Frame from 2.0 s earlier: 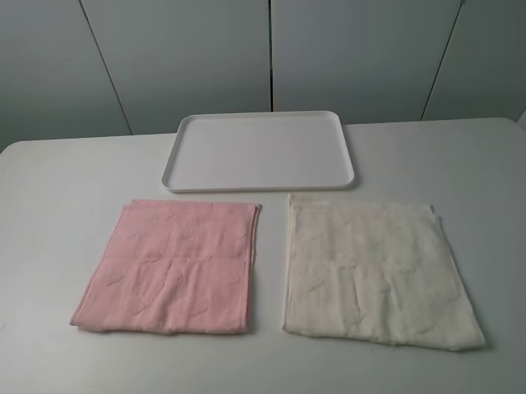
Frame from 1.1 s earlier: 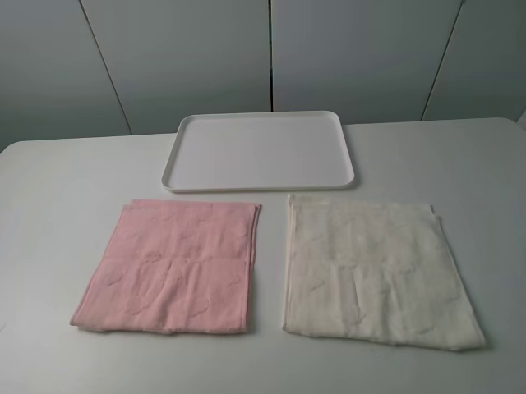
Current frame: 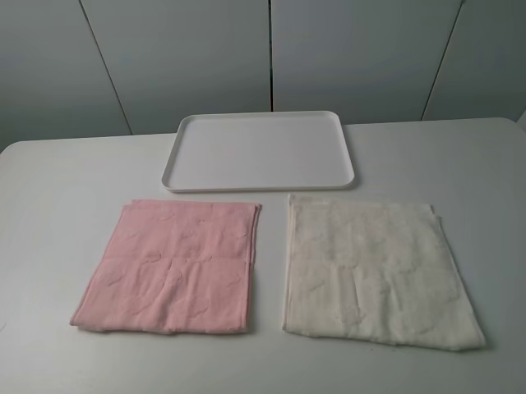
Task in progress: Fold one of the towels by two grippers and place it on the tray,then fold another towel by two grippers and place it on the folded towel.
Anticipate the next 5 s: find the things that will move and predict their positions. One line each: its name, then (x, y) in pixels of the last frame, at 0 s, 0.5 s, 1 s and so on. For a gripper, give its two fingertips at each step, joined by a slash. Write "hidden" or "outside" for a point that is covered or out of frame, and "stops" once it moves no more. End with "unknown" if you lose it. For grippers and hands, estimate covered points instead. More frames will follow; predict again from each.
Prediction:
left gripper: outside outside (0, 242)/(25, 272) (15, 252)/(29, 289) (40, 269)/(36, 317) (65, 286)/(42, 345) (73, 293)/(42, 354) (84, 288)/(54, 349) (94, 286)/(69, 345) (103, 293)/(78, 349) (97, 302)/(73, 354)
right gripper: outside outside (442, 218)/(501, 178) (412, 238)/(460, 189) (361, 272)/(392, 208) (311, 305)/(325, 226) (279, 329)/(279, 247) (272, 329)/(268, 261) (272, 332)/(270, 270) (274, 337)/(272, 279) (272, 342)/(271, 284)

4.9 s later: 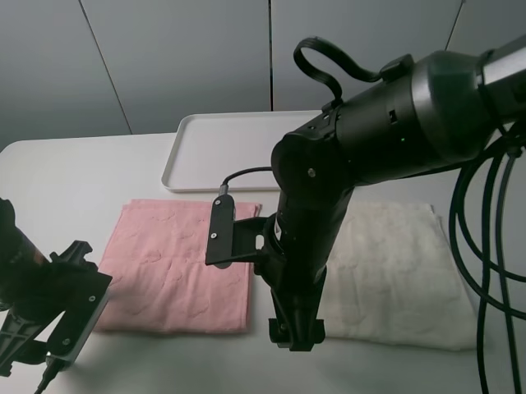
pink towel: (171, 265) (171, 265) (171, 265) (171, 265) (171, 265) (172, 265) (174, 266) (177, 267) (180, 264) (181, 248) (184, 233)
left gripper: (97, 302)/(72, 355) (99, 301)/(74, 354) (99, 301)/(74, 354) (99, 301)/(74, 354) (99, 301)/(74, 354) (99, 302)/(76, 350) (100, 304)/(84, 337) (101, 306)/(92, 324) (102, 296)/(98, 303) (100, 251)/(98, 257) (102, 212)/(100, 217)
right gripper: (274, 337)/(272, 279) (265, 372)/(263, 309) (222, 376)/(224, 314) (238, 373)/(238, 316) (235, 369)/(236, 316) (233, 362)/(235, 316) (232, 352)/(233, 320) (230, 342)/(231, 324) (230, 324)/(230, 317) (231, 279)/(232, 272) (234, 236)/(236, 230)

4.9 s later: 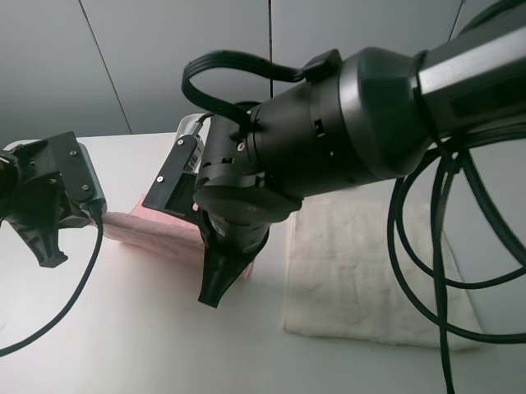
pink towel: (182, 236) (190, 223) (201, 214) (208, 216) (208, 218) (208, 218) (208, 218) (208, 218) (207, 219) (198, 223) (187, 226)
left gripper: (99, 216)/(97, 222) (113, 198)/(111, 204) (124, 194)/(121, 199) (136, 201)/(118, 213) (139, 196)/(101, 197) (138, 208)/(93, 203) (140, 229)/(94, 224) (143, 225)/(98, 221) (141, 229)/(100, 224) (131, 234)/(91, 229) (120, 238)/(79, 232)
right gripper: (232, 245)/(233, 238) (243, 211)/(245, 205) (253, 191)/(257, 186) (251, 203)/(271, 185) (235, 205)/(280, 176) (231, 208)/(283, 176) (233, 217)/(284, 183) (241, 211)/(290, 178) (243, 216)/(289, 182) (239, 227)/(284, 196) (228, 237)/(275, 210)

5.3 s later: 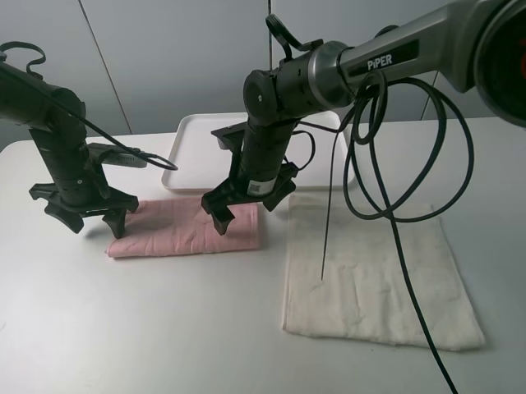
pink towel: (187, 227) (186, 227) (185, 227) (178, 229) (167, 229) (156, 229) (147, 229) (144, 231) (141, 231) (138, 231) (130, 229)
left gripper: (119, 238)/(78, 232) (118, 239)/(77, 232) (118, 239)/(77, 232) (118, 239)/(77, 232) (118, 239)/(77, 232) (118, 239)/(77, 232) (117, 239)/(77, 232) (117, 239)/(77, 232) (109, 227)/(69, 218) (89, 196)/(46, 190) (89, 197)/(47, 192)
right gripper: (222, 235)/(270, 211) (227, 238)/(261, 221) (233, 236)/(248, 225) (227, 240)/(232, 234) (201, 231)/(207, 225) (176, 222)/(182, 217) (153, 217)/(161, 212) (140, 226)/(148, 222) (133, 230)/(141, 227) (128, 225)/(139, 224) (77, 217)/(121, 226)

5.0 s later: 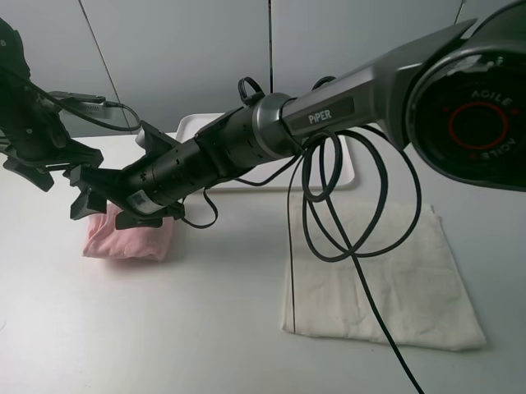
pink towel: (130, 229) (131, 228) (131, 228) (130, 229) (128, 217) (149, 162) (242, 126) (249, 137) (259, 142) stops
left gripper: (89, 197)/(47, 191) (87, 197)/(45, 195) (87, 197)/(46, 195) (89, 197)/(48, 195) (90, 197)/(49, 196) (93, 197)/(53, 197) (93, 199)/(53, 199) (94, 203)/(53, 203) (104, 203)/(65, 202) (133, 203)/(97, 201) (214, 206)/(199, 190)
right gripper: (71, 218)/(116, 227) (135, 205)/(175, 214) (149, 205)/(188, 214) (134, 222)/(169, 230) (148, 215)/(157, 217) (164, 156)/(172, 158) (253, 121)/(263, 124) (254, 124)/(275, 133) (281, 108)/(326, 109) (342, 78)/(396, 62) (419, 179)/(462, 163)

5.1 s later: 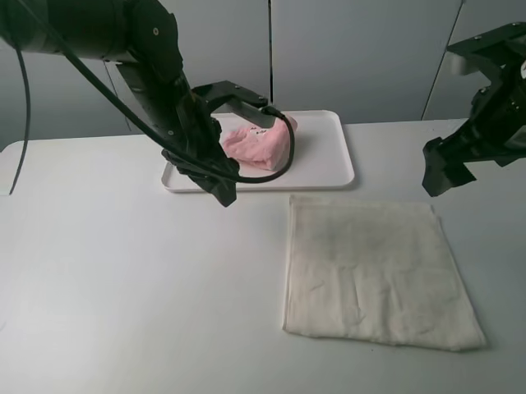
left gripper: (227, 206)/(215, 189) (288, 227)/(261, 231) (301, 244)/(273, 254) (301, 270)/(279, 288) (301, 295)/(286, 322) (300, 318)/(291, 350) (299, 324)/(291, 355) stops
right gripper: (431, 195)/(473, 179) (477, 271)/(491, 206) (466, 341)/(460, 266) (476, 357)/(469, 282) (487, 373)/(478, 298) (494, 386)/(484, 310) (496, 390)/(482, 317) (503, 392)/(481, 328) (490, 380)/(472, 325) (465, 353)/(458, 323) (457, 339)/(453, 327)

